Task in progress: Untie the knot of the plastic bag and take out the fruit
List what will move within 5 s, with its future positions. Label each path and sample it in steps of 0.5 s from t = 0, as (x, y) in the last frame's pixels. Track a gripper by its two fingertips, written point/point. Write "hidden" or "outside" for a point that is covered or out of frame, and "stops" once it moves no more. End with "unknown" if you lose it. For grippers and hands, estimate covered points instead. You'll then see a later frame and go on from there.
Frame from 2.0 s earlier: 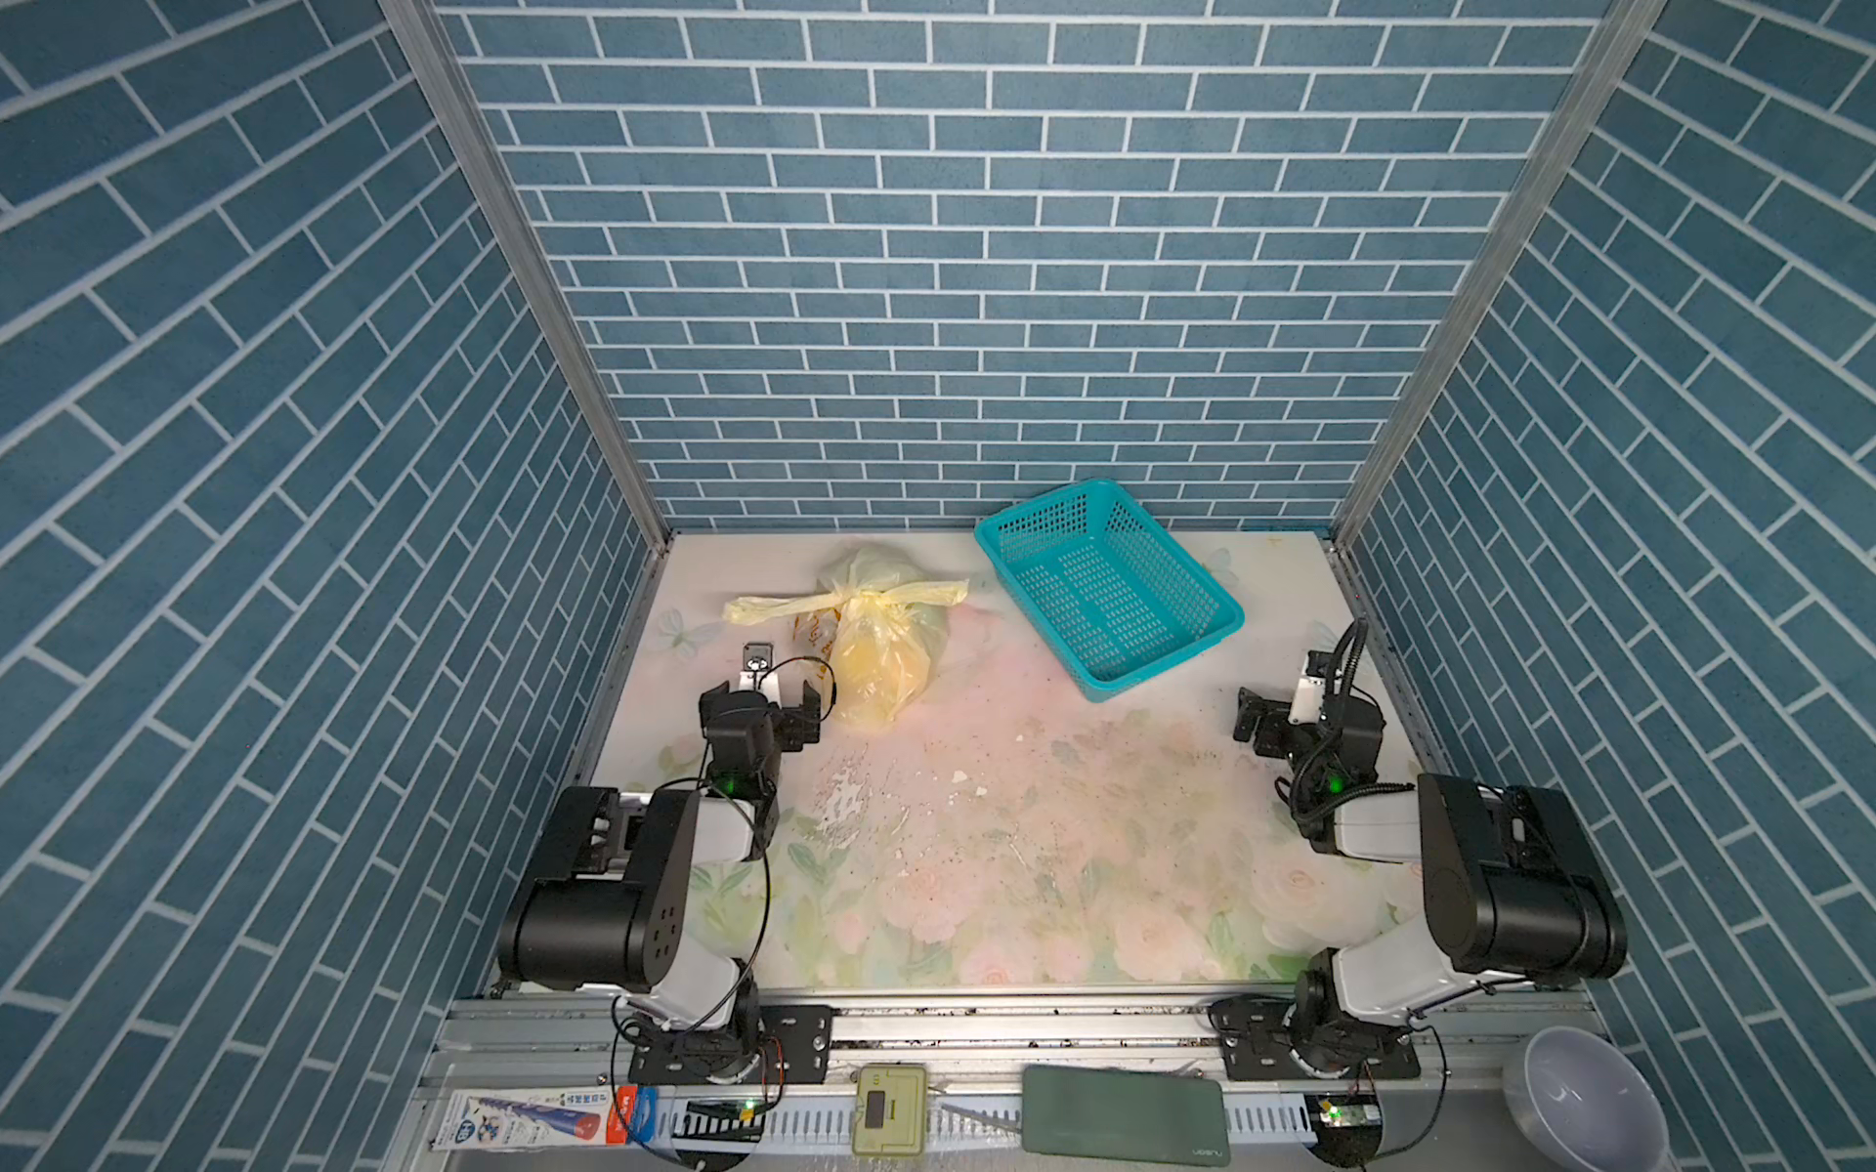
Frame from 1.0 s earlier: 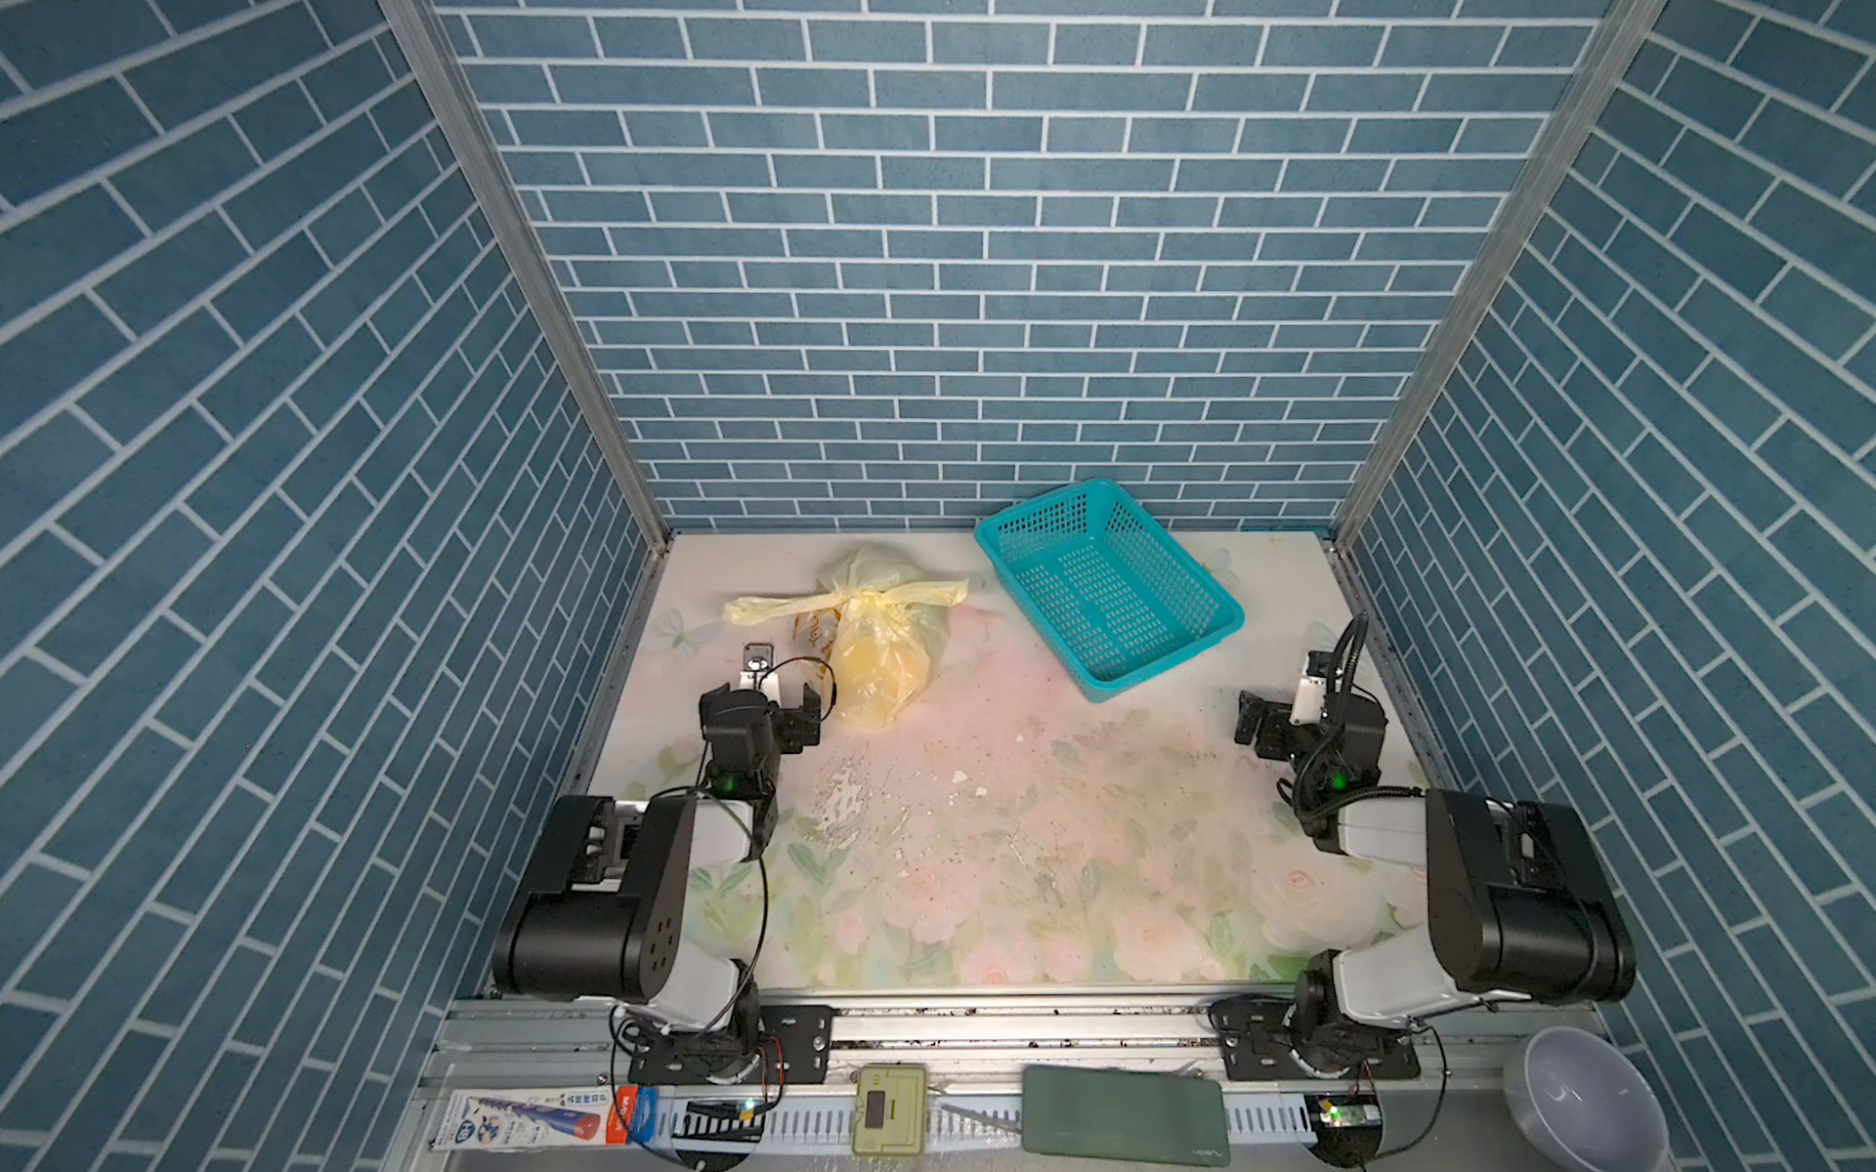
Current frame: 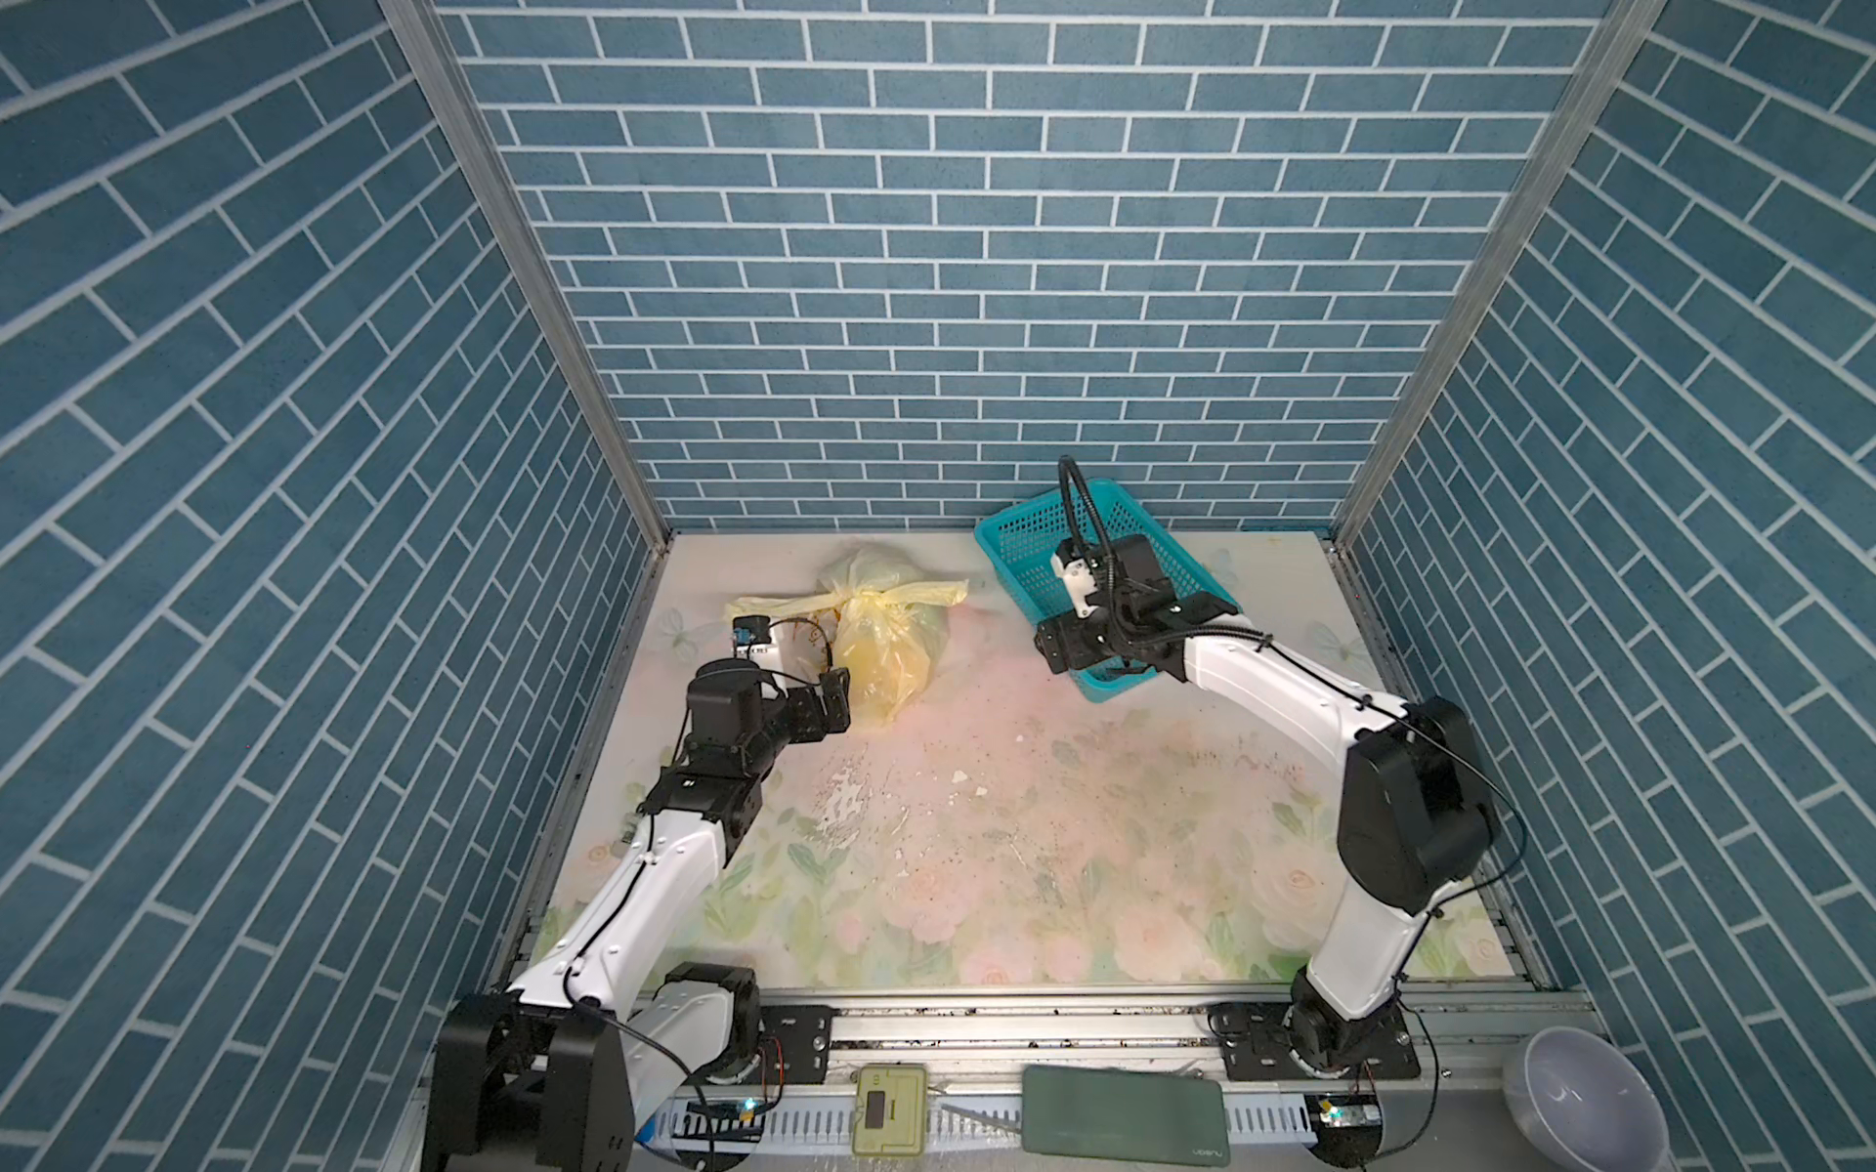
teal plastic basket: (1108, 586) (1108, 586) (1152, 592) (1209, 592) (1266, 592) stops
yellow plastic bag of fruit: (871, 630) (871, 630) (871, 630) (871, 630) (871, 630) (871, 630) (871, 633) (874, 638) (894, 653) (991, 721) (982, 815)
robot's left gripper: (778, 680)/(848, 673) (787, 697)/(856, 691) (799, 701)/(867, 697) (812, 691)/(879, 689) (814, 684)/(881, 682) (810, 673)/(879, 671) (818, 598)/(882, 596) (846, 599)/(888, 600) (896, 621)/(899, 622) (1000, 672)/(1002, 673) (983, 776)/(985, 777)
robot's right gripper: (1039, 641)/(1092, 620) (1041, 640)/(1068, 630) (1077, 637)/(1086, 634) (1161, 628)/(1170, 626) (1182, 627)/(1191, 625) (1179, 625)/(1206, 620) (1174, 601)/(1227, 595) (1167, 613)/(1220, 605) (1170, 612)/(1223, 605) (1170, 615)/(1223, 608) (1144, 652)/(1192, 644)

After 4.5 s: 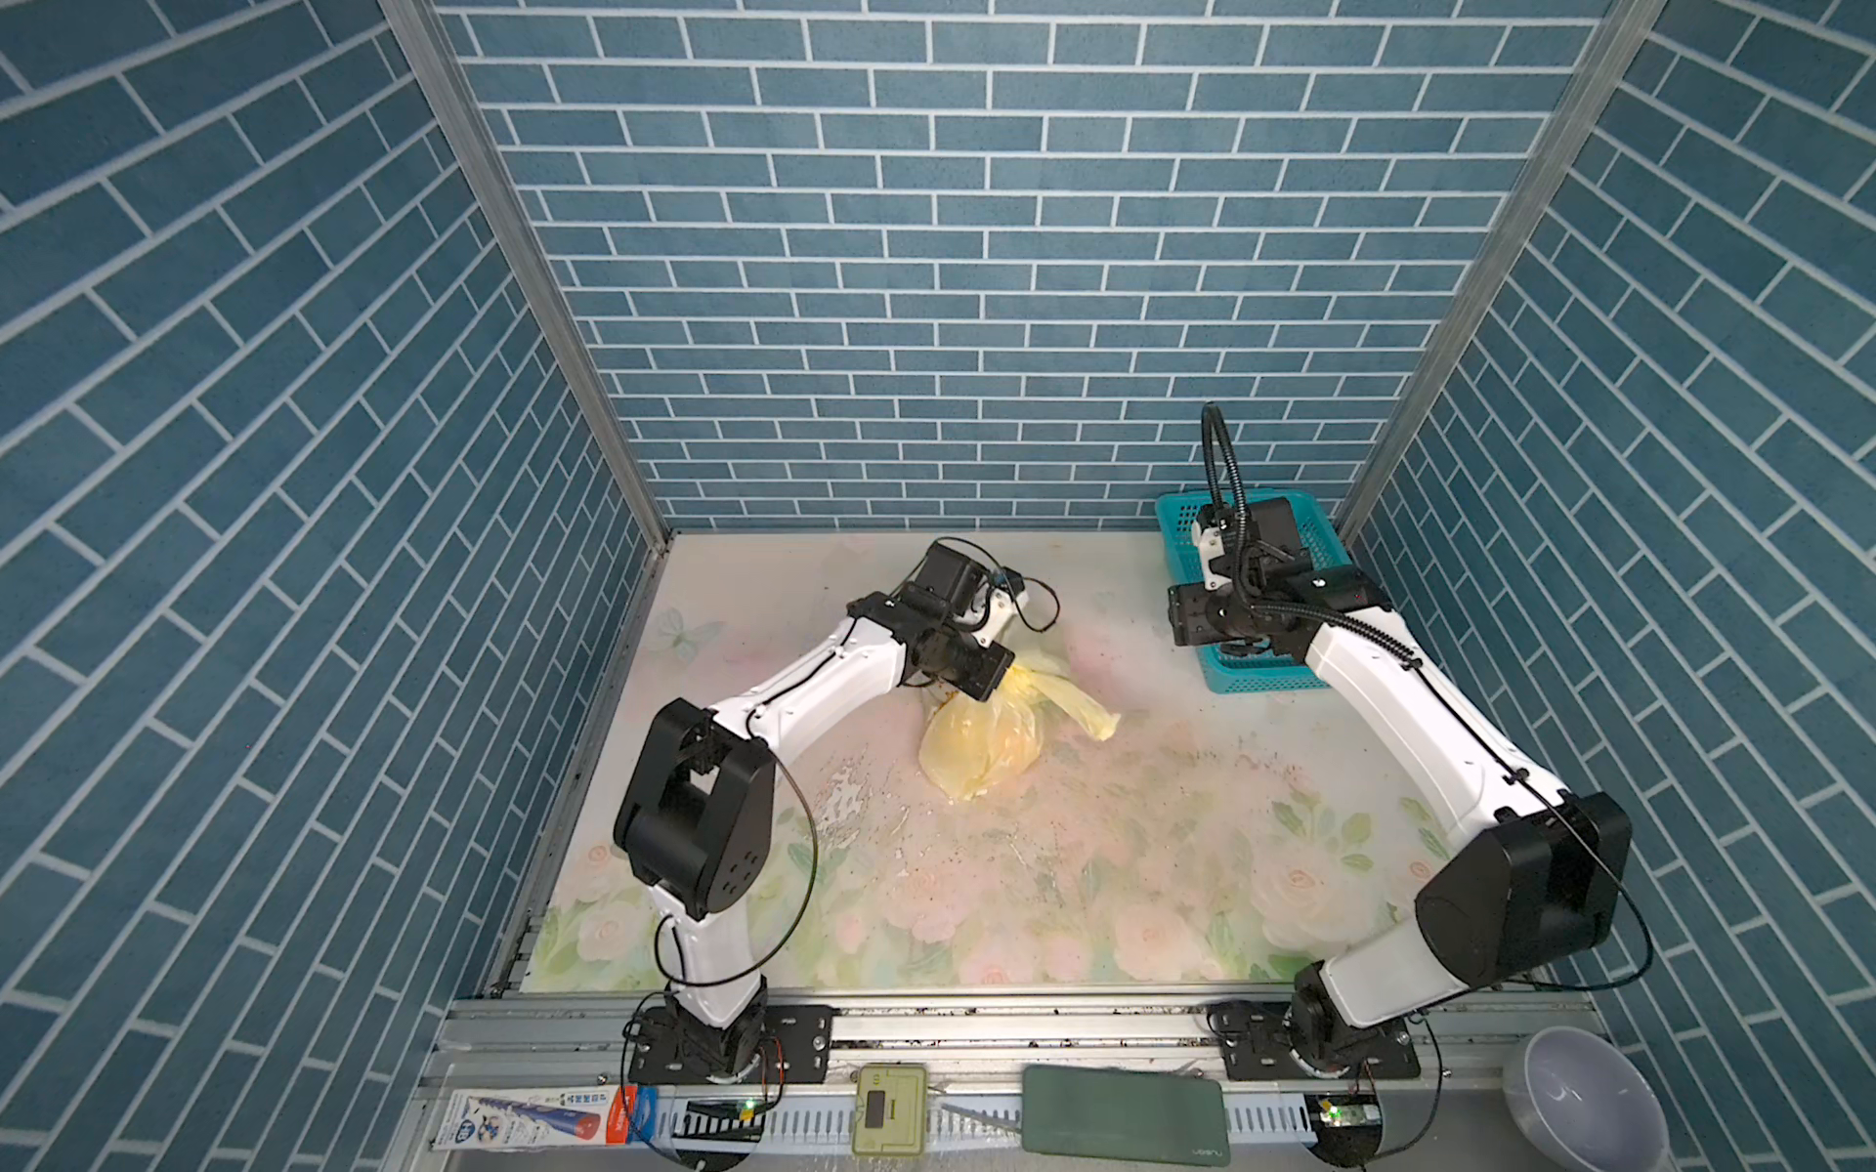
yellow plastic bag of fruit: (991, 721) (982, 815) (981, 815) (979, 814) (980, 811) (982, 806) (982, 782) (1011, 771) stops
robot's left gripper: (1000, 672)/(1002, 673) (983, 776)/(985, 777) (939, 771)/(982, 803) (951, 781)/(993, 802) (961, 782)/(982, 792) (965, 784)/(979, 791) (970, 754)/(972, 755) (903, 736)/(905, 737) (874, 752)/(876, 752) (890, 717)/(892, 717) (963, 677)/(1010, 717)
robot's right gripper: (1170, 615)/(1223, 608) (1144, 652)/(1192, 644) (1047, 720)/(1083, 693) (1009, 765)/(1032, 722) (1009, 778)/(1028, 735) (1012, 760)/(1015, 753) (1033, 740)/(1034, 739) (1128, 740)/(1129, 740) (1157, 743)/(1159, 743) (1125, 708)/(1162, 698) (1076, 720)/(1110, 699)

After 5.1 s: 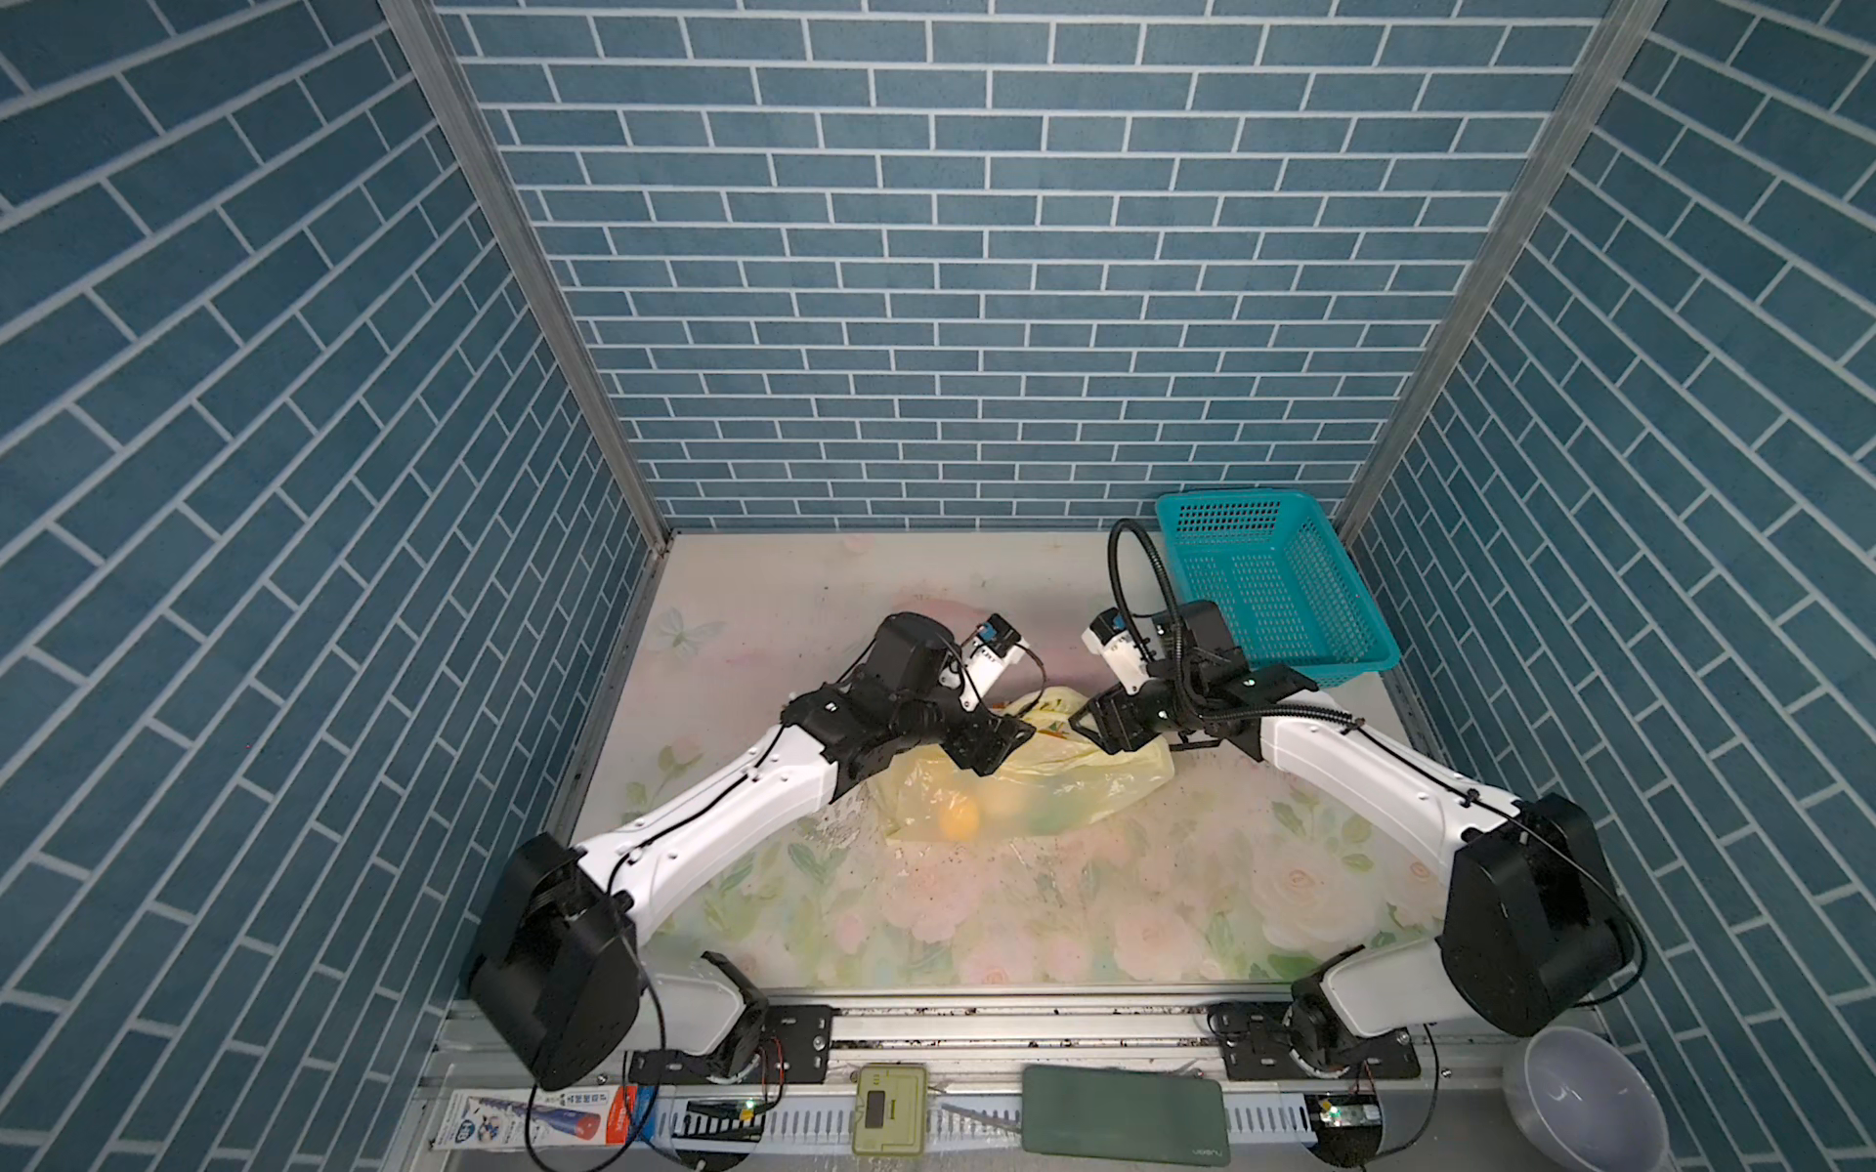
yellow plastic bag of fruit: (1023, 765) (1023, 768) (1023, 765) (1029, 751) (1031, 758) (1023, 753) (1028, 748) (1035, 741) (1054, 700) (1046, 706) (1049, 715)
robot's left gripper: (988, 689)/(1031, 732) (982, 715)/(1007, 742) (978, 726)/(979, 728) (936, 719)/(938, 720) (895, 710)/(943, 733) (941, 669)/(1008, 713) (888, 643)/(945, 669) (906, 653)/(915, 656) (954, 582)/(956, 583) (953, 624)/(955, 625) (948, 648)/(950, 649)
robot's right gripper: (1072, 724)/(1105, 703) (1073, 728)/(1098, 712) (1087, 714)/(1088, 713) (1118, 689)/(1119, 689) (1139, 712)/(1140, 711) (1127, 691)/(1128, 691) (1146, 690)/(1147, 690) (1173, 674)/(1174, 674) (1204, 647)/(1205, 647) (1158, 665)/(1202, 654) (1095, 609)/(1132, 586)

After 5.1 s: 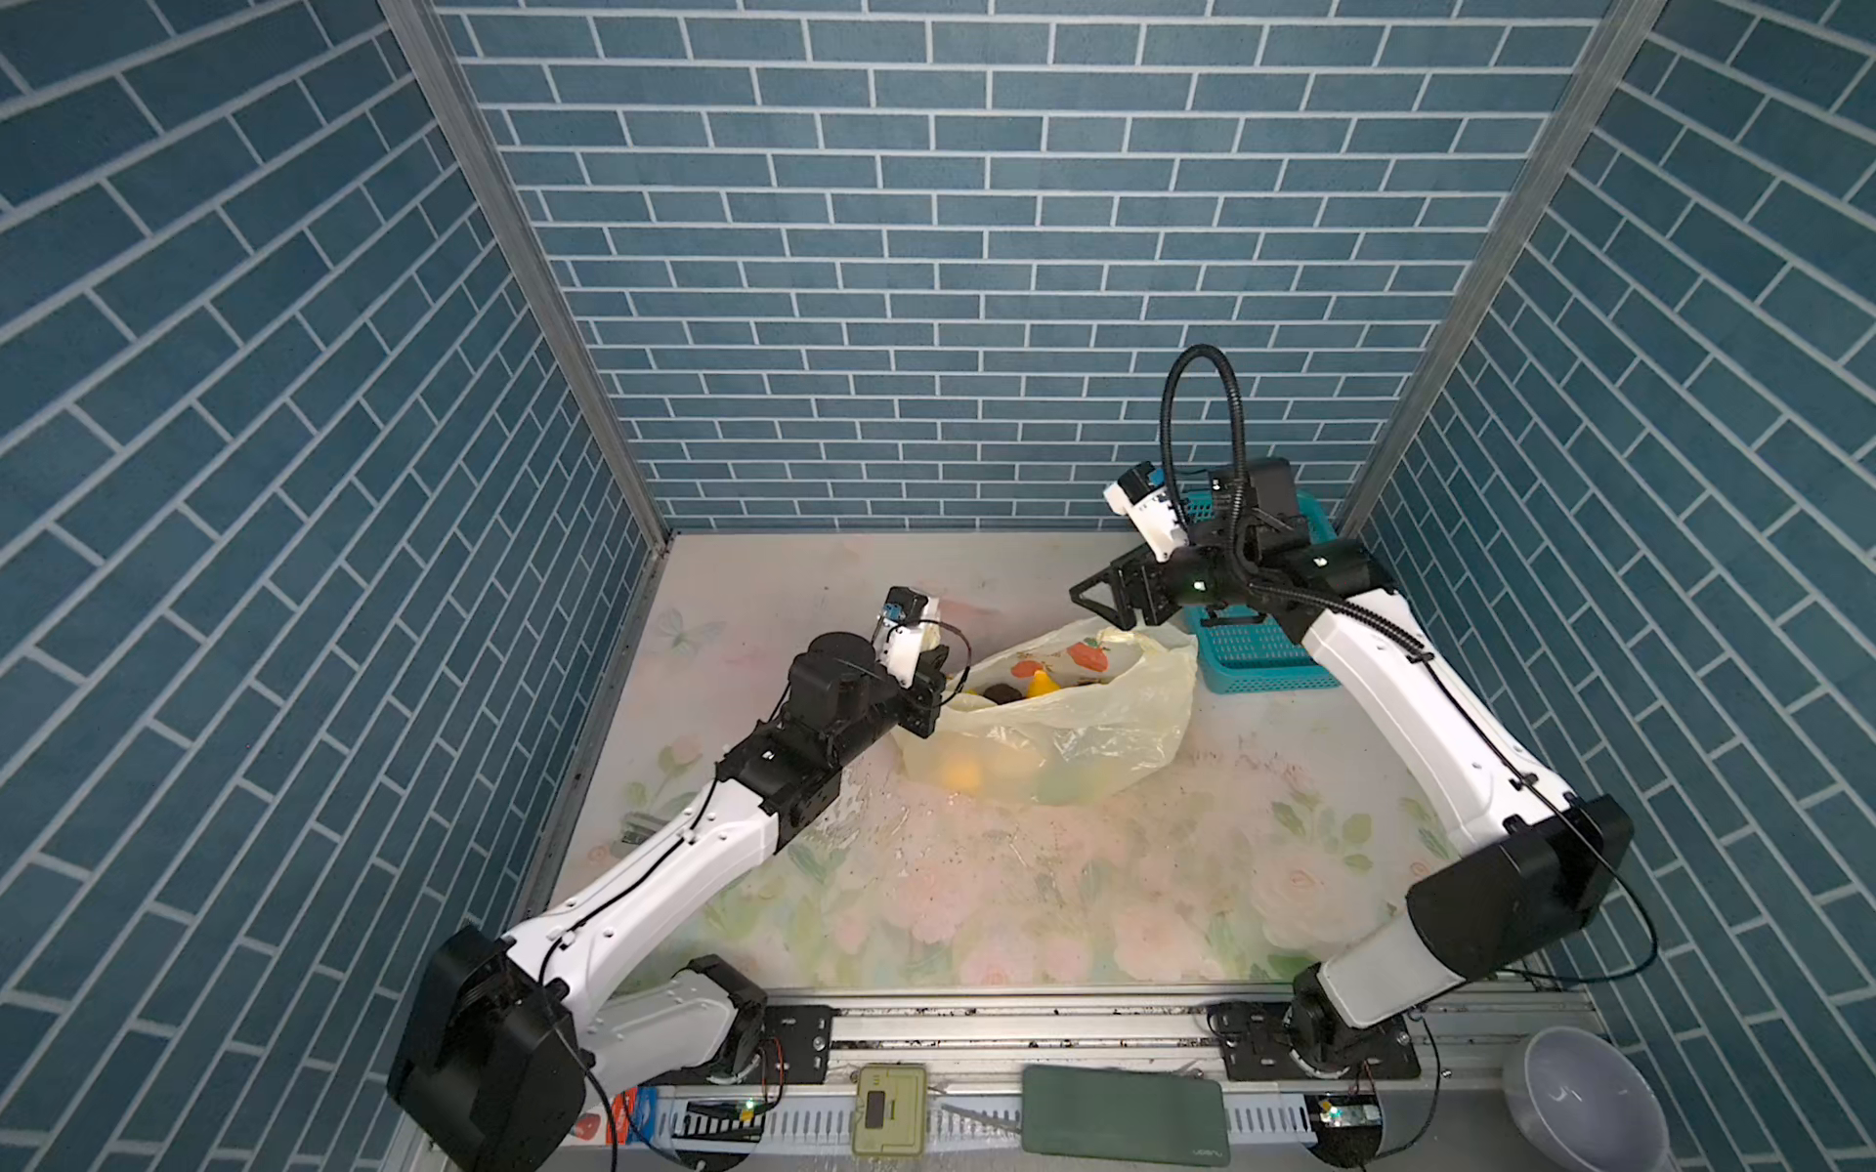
robot's left gripper: (945, 650)/(947, 651) (939, 661)/(941, 662) (939, 668)/(941, 669) (904, 660)/(971, 690) (888, 649)/(962, 671) (853, 681)/(892, 690) (895, 673)/(963, 713) (929, 587)/(995, 641) (957, 585)/(1010, 630) (942, 599)/(996, 642) (935, 634)/(944, 640)
robot's right gripper: (1071, 595)/(1109, 569) (1013, 677)/(1037, 630) (1006, 676)/(1023, 640) (1031, 635)/(1032, 635) (1044, 619)/(1045, 618) (1087, 606)/(1087, 605) (1085, 612)/(1086, 611) (1078, 606)/(1079, 606) (1069, 595)/(1069, 594) (1053, 586)/(1054, 586) (1049, 586)/(1050, 586)

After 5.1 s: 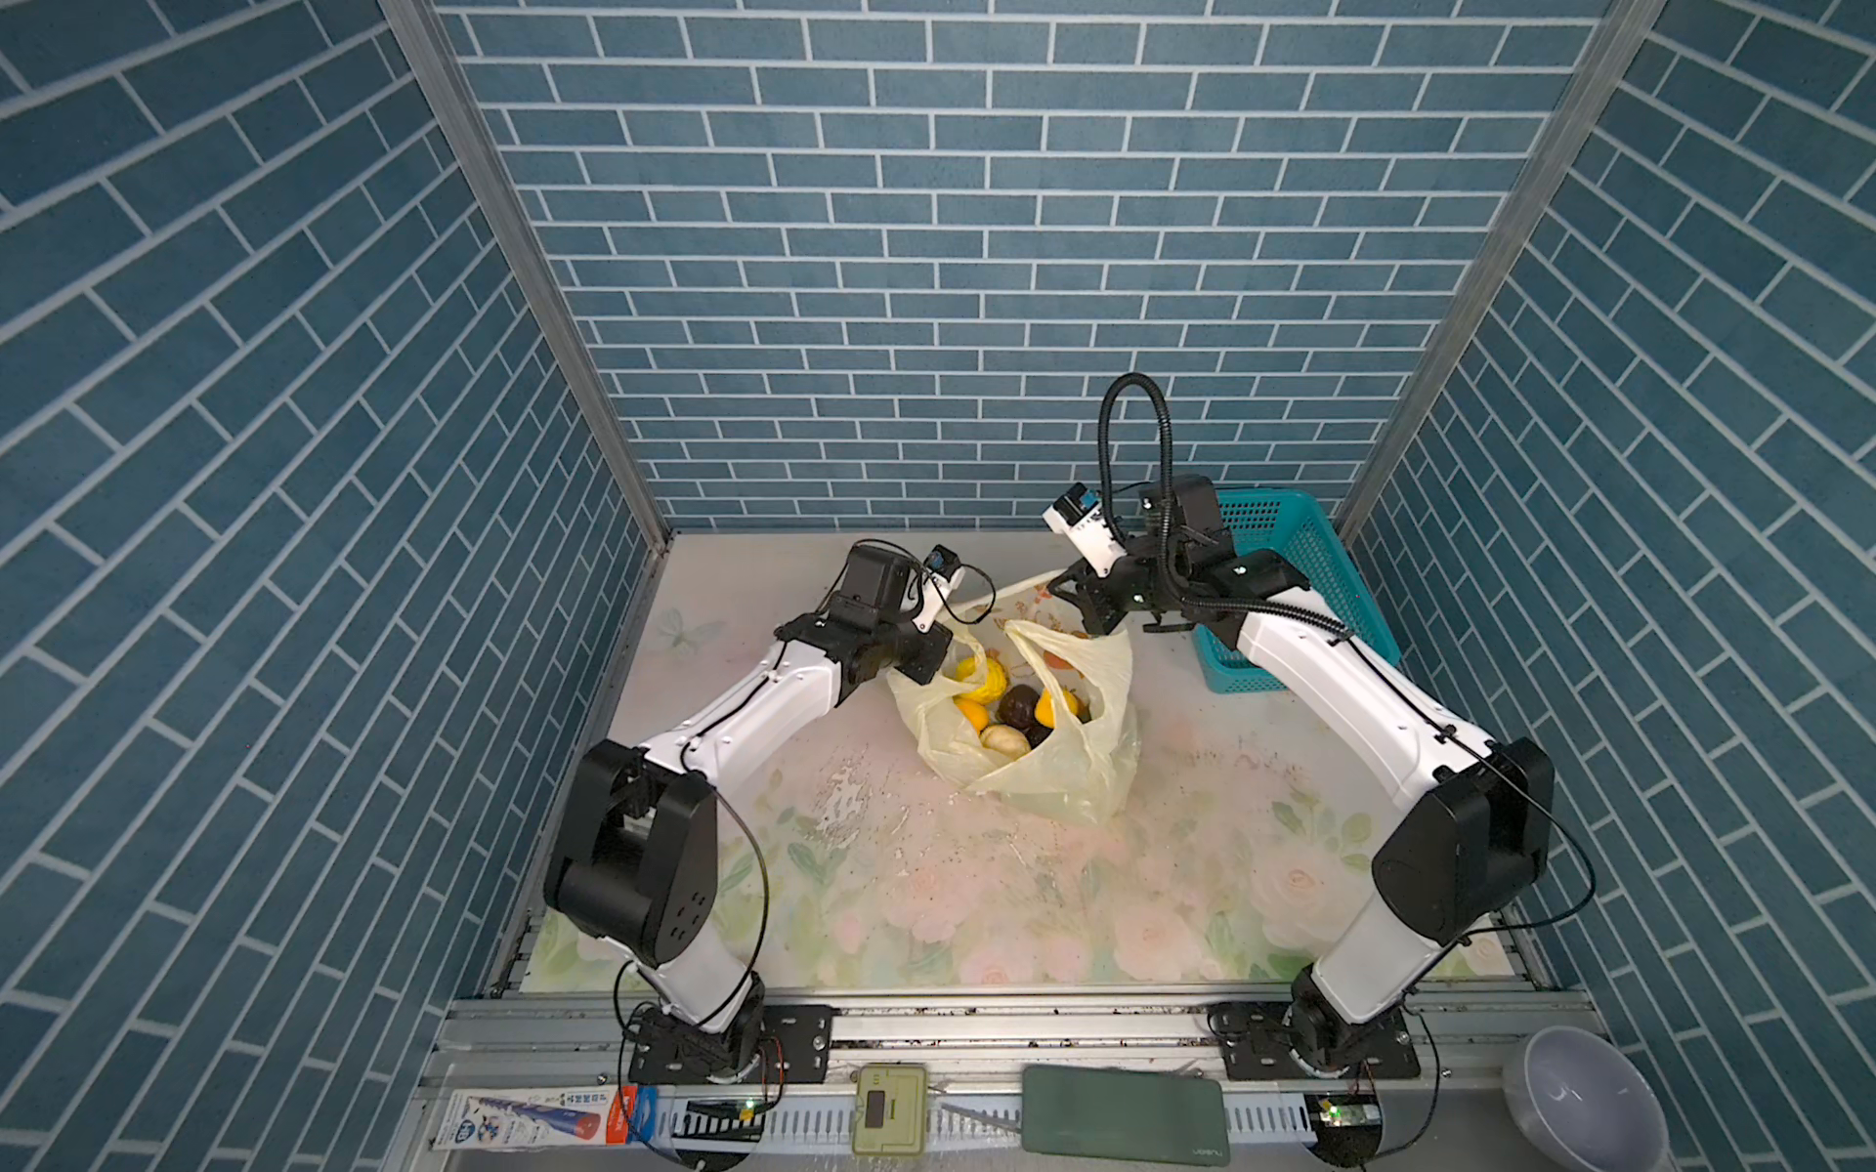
yellow plastic bag of fruit: (1023, 703) (1030, 707) (1030, 716) (1031, 725) (1038, 731) (1044, 728) (1042, 733) (1038, 752) (1038, 752) (1039, 744) (1041, 734)
robot's left gripper: (937, 633)/(942, 637) (942, 645)/(944, 646) (938, 668)/(940, 669) (920, 693)/(921, 694) (900, 720)/(902, 720) (918, 710)/(925, 711) (930, 704)/(933, 704) (929, 705)/(935, 705) (913, 726)/(969, 726) (923, 748)/(925, 748) (925, 733)/(927, 734)
robot's right gripper: (1051, 586)/(1051, 585) (1055, 589)/(1088, 564) (1002, 637)/(1035, 615) (1021, 691)/(1060, 679) (1131, 705)/(1181, 691) (1047, 730)/(1093, 710) (1003, 785)/(1047, 752) (997, 859)/(1036, 820) (994, 825)/(1036, 791) (988, 794)/(1031, 766) (969, 761)/(1009, 742)

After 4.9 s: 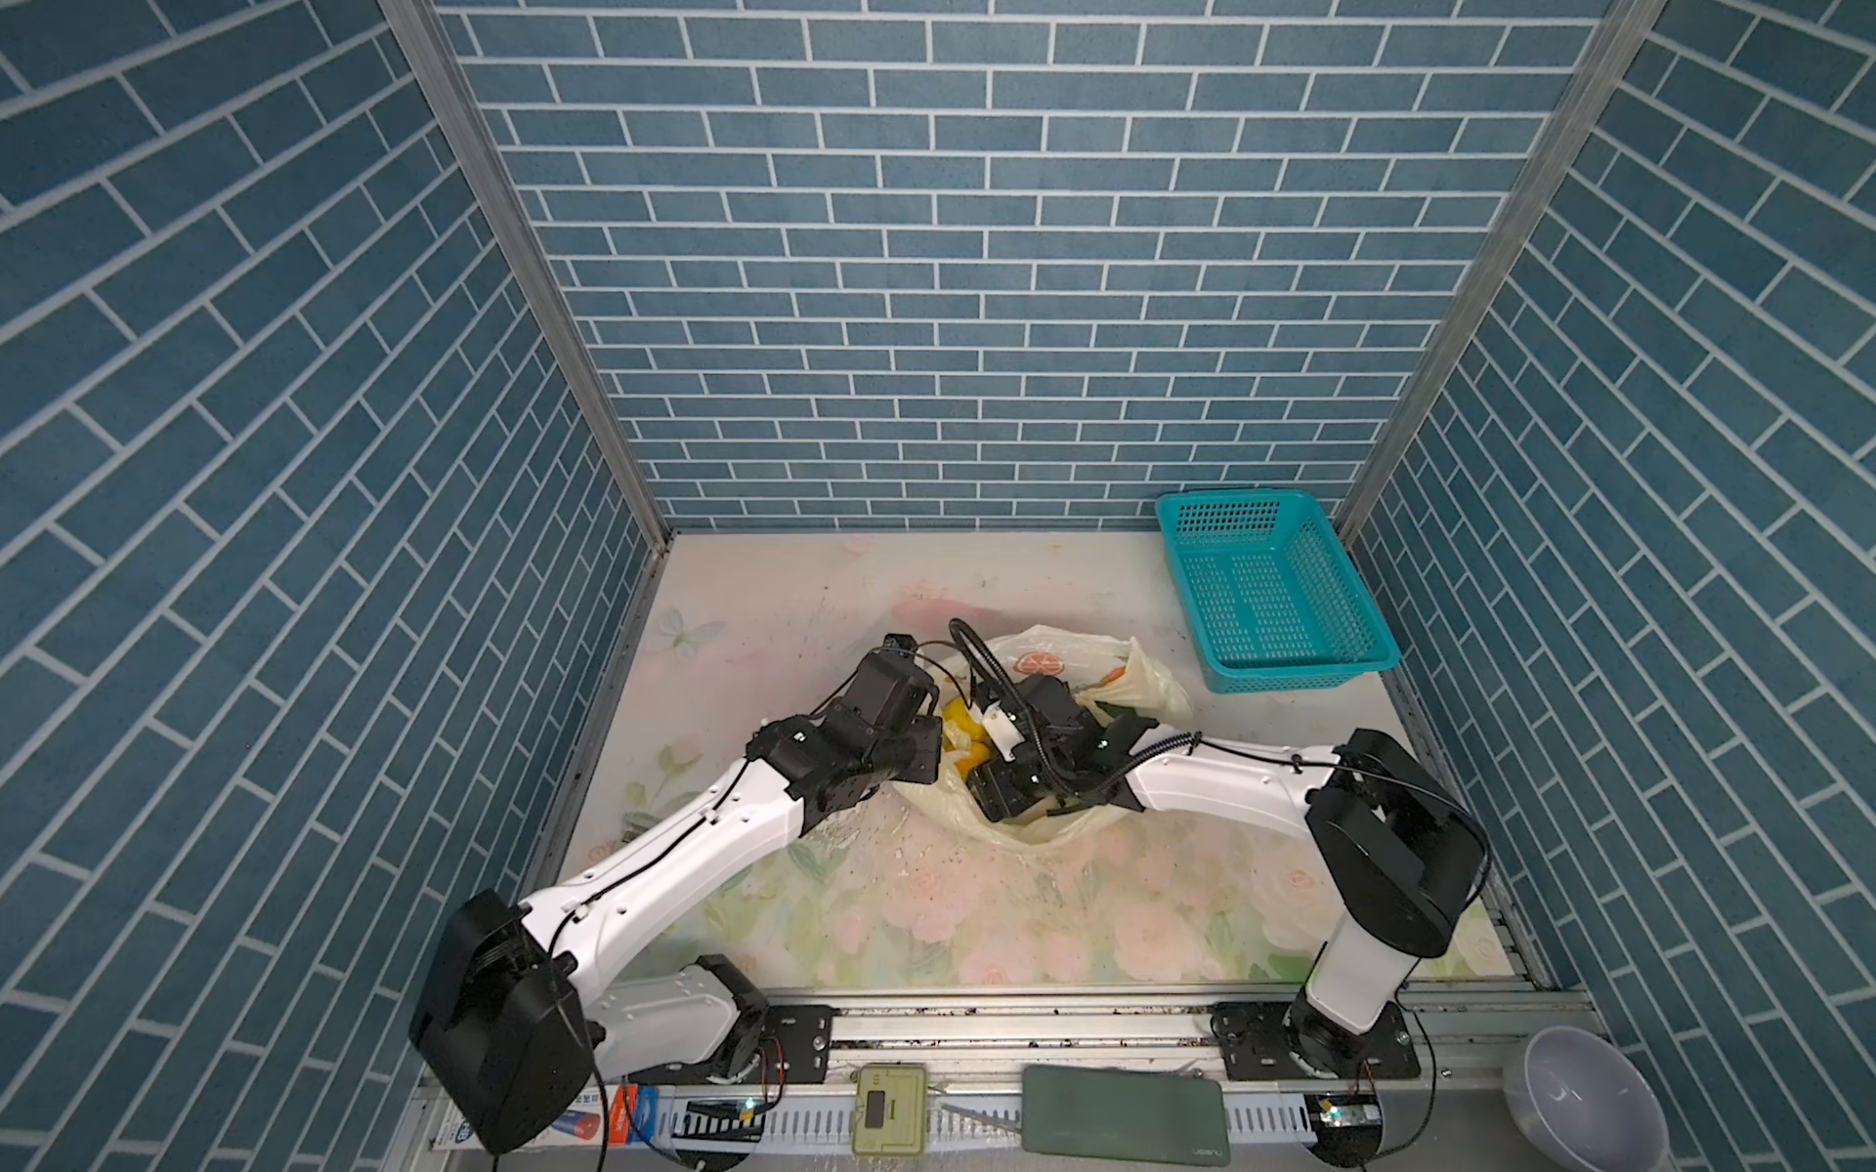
robot's left gripper: (921, 737)/(923, 737) (932, 764)/(934, 765) (931, 745)/(934, 745) (942, 767)/(945, 768) (927, 790)/(929, 791) (930, 782)/(932, 783) (933, 778)/(936, 779) stops
robot's right gripper: (965, 792)/(1004, 769) (1033, 660)/(1083, 649) (1028, 701)/(1074, 682) (1078, 845)/(1125, 822) (1050, 818)/(1099, 797) (1014, 790)/(1065, 763) (999, 794)/(1048, 763) (988, 766)/(1041, 742) (986, 753)/(1042, 741) (1004, 769)/(1057, 761) (1005, 764)/(1047, 757)

